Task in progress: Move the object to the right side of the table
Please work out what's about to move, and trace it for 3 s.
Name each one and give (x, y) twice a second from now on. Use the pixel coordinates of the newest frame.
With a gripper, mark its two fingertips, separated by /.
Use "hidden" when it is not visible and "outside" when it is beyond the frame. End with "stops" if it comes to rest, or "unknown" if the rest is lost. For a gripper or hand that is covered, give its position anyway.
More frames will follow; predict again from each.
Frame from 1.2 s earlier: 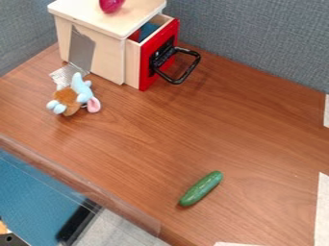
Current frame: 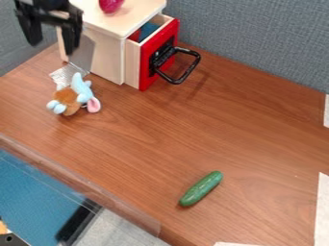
blue and brown plush mouse: (74, 98) (73, 97) (72, 97) (76, 90) (83, 78) (150, 88) (201, 111)
black robot gripper: (35, 44)/(70, 53) (39, 65)/(73, 75) (44, 86)/(76, 97) (52, 88)/(82, 99) (64, 78)/(89, 87) (132, 87)/(157, 98) (185, 111)/(209, 123)

